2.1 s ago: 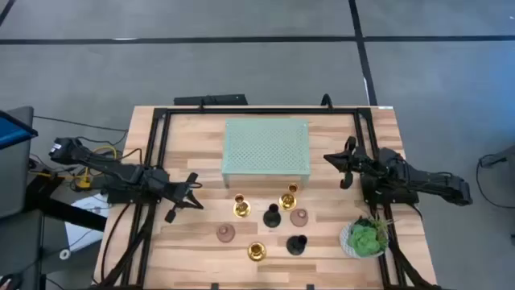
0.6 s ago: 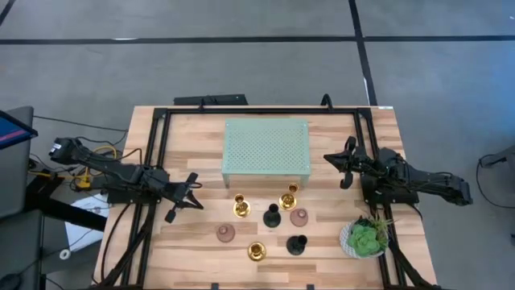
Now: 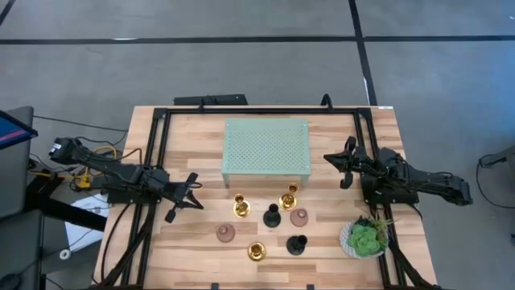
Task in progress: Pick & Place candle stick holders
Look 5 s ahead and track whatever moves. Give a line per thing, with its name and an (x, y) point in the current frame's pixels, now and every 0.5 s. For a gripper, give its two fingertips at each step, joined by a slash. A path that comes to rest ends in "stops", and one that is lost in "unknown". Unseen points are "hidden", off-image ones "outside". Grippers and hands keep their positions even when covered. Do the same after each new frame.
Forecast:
robot's right gripper: (323, 156)/(323, 156) (324, 155)/(324, 155) (323, 155)/(323, 155) (323, 156)/(323, 156) (324, 156)/(324, 156) (324, 175)/(324, 175) (309, 183)/(309, 183) (301, 193)/(301, 193) (294, 193)/(294, 193) (292, 196)/(292, 189) (289, 196)/(290, 188)

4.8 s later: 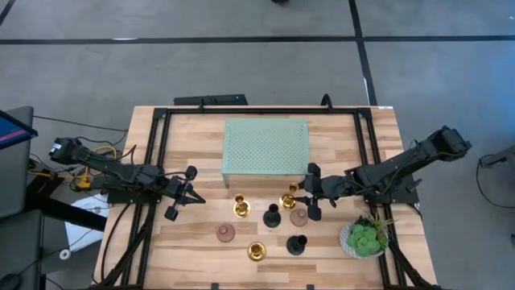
tall gold candlestick holder: (289, 197) (289, 197) (289, 196) (289, 195) (289, 192) (291, 182) (293, 172) (294, 160) (294, 141) (293, 122) (294, 120)
robot's right gripper: (291, 198)/(291, 189) (289, 192)/(289, 187) (289, 190)/(289, 189) (289, 190)/(289, 189) (288, 187)/(288, 186) (286, 187)/(286, 186) (293, 180)/(293, 179) (295, 148)/(295, 146) (297, 113)/(297, 112) (293, 109)/(293, 108) (293, 109)/(294, 108)

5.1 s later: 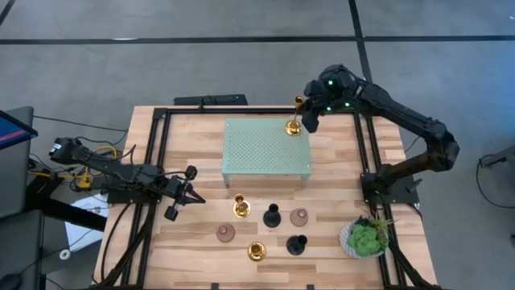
robot's right gripper: (294, 113)/(295, 110) (305, 124)/(308, 117) (318, 139)/(318, 137) (324, 174)/(324, 174) (321, 202)/(321, 202) (314, 218)/(314, 218) (311, 233)/(311, 233) (305, 239)/(303, 234) (299, 251)/(295, 241) (296, 248)/(296, 247) (298, 237)/(298, 237)

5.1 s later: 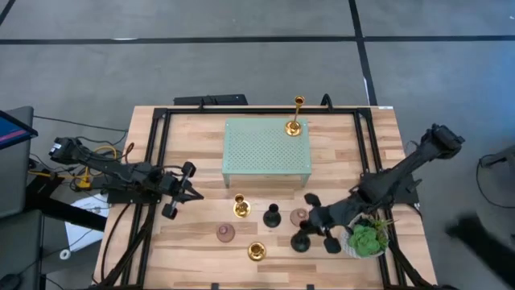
tall black candlestick holder: (302, 238) (293, 196) (283, 183) (273, 170) (266, 162) (264, 161) (263, 161) (263, 159) (261, 149) (258, 128) (263, 125)
robot's left gripper: (205, 197)/(205, 197) (226, 179)/(226, 179) (252, 161)/(252, 162) (258, 160)/(258, 160) (258, 156)/(259, 164) (267, 155)/(267, 164) (267, 159)/(267, 160) (267, 155)/(267, 156) (266, 146)/(266, 147) (262, 126)/(262, 127) (265, 123)/(265, 123)
robot's right gripper: (299, 233)/(298, 232) (290, 190)/(290, 190) (281, 166)/(281, 166) (269, 157)/(269, 157) (261, 154)/(260, 154) (259, 155)/(259, 155) (260, 155)/(260, 155) (262, 155)/(261, 153) (285, 158)/(284, 156) (297, 173)/(297, 173) (306, 176)/(306, 176)

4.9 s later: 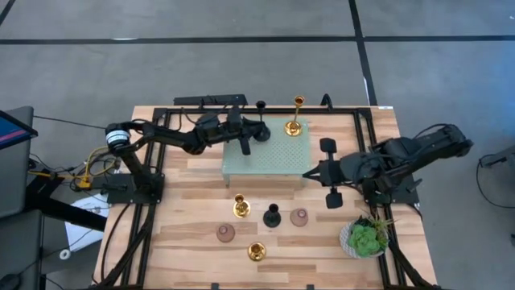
robot's left gripper: (265, 124)/(265, 125) (272, 122)/(273, 123) (273, 123)/(273, 123) (272, 122)/(273, 125) (268, 122)/(269, 128) (238, 139)/(238, 145) (225, 171)/(225, 173) (227, 185)/(227, 185) (225, 198)/(225, 198) (231, 201)/(230, 203) (235, 200)/(233, 207)
robot's right gripper: (304, 176)/(304, 176) (308, 171)/(308, 171) (308, 171)/(308, 171) (308, 171)/(308, 171) (308, 172)/(308, 172) (309, 173)/(309, 173) (311, 186)/(311, 186) (314, 198)/(314, 198) stops

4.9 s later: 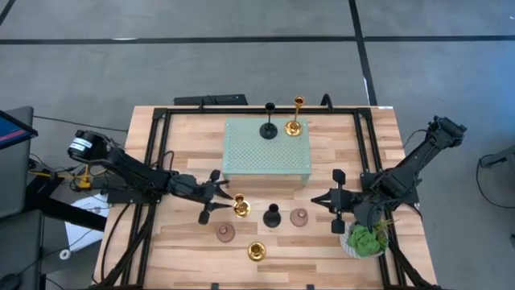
pink glass candle holder: (225, 233) (225, 233) (227, 233) (230, 232) (232, 232) (232, 231) (233, 232) (234, 232) (235, 233) (234, 237) (232, 242)
robot's left gripper: (234, 200)/(232, 206) (234, 207)/(233, 212) (234, 208)/(233, 212) (240, 207)/(240, 212) (246, 208)/(246, 212) (244, 209)/(244, 214) (239, 200)/(240, 204) (240, 201)/(241, 205) (238, 223)/(238, 223) (232, 237)/(232, 237) (237, 215)/(237, 215)

